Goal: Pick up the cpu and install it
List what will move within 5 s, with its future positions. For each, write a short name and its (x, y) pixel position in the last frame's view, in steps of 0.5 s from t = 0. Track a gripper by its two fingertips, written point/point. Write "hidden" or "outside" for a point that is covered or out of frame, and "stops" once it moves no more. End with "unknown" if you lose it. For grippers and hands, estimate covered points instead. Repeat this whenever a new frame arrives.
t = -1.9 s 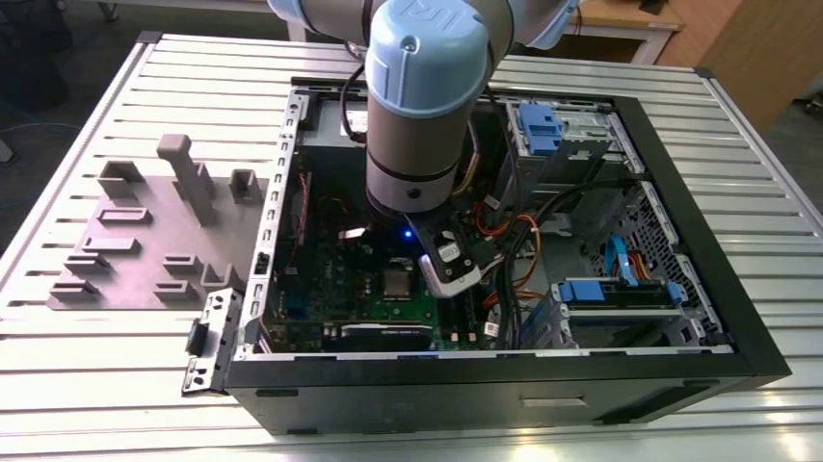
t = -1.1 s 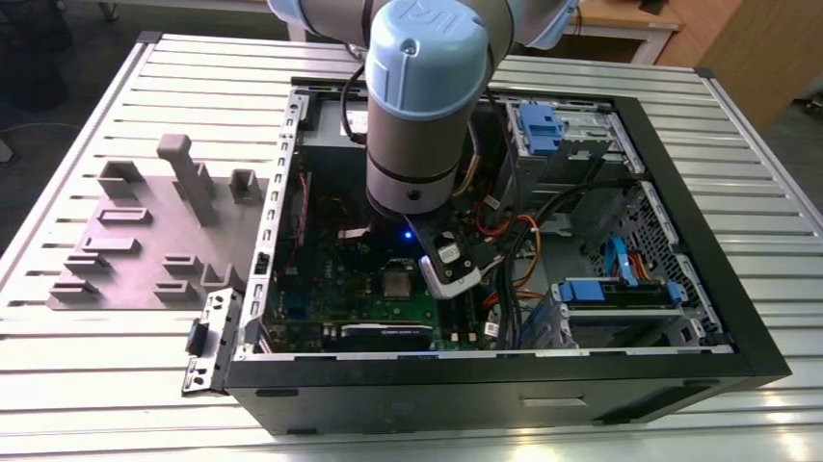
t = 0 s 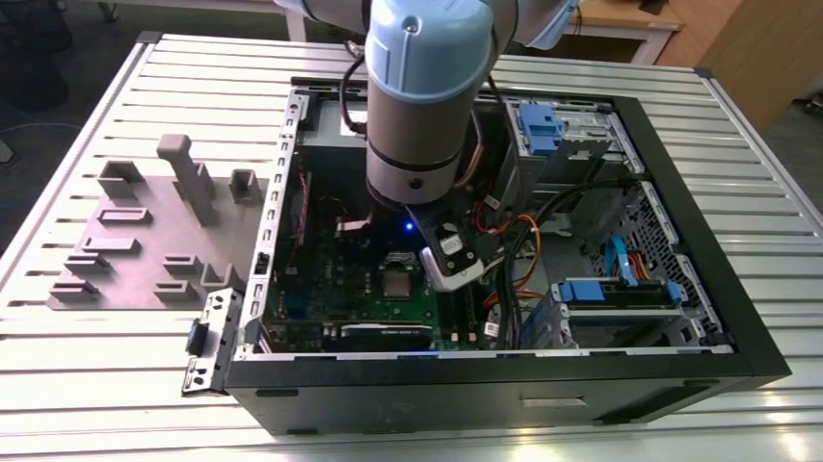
gripper: (423, 281)/(382, 281) (419, 280)/(386, 280) (411, 280)/(395, 280) (403, 280)/(402, 280) (403, 280)/(402, 280) (403, 279)/(402, 279) (403, 279)/(402, 279) (403, 277)/(403, 277) (403, 273)/(403, 273) stops

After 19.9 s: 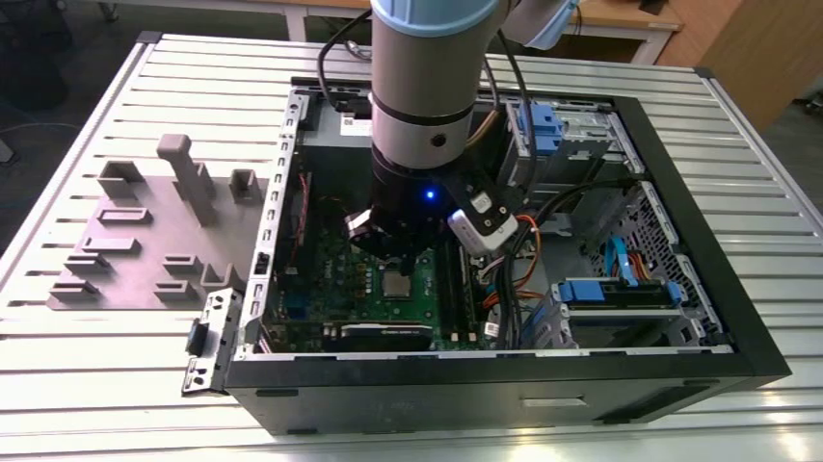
gripper: (411, 272)/(410, 272) (411, 272)/(410, 272) (411, 272)/(411, 272) (412, 272)/(412, 272) (413, 272)/(413, 272) (417, 270)/(417, 270) (419, 267)/(418, 267) (420, 267)/(419, 267) (420, 264)/(419, 264) (420, 255)/(420, 255) (419, 256)/(419, 256)

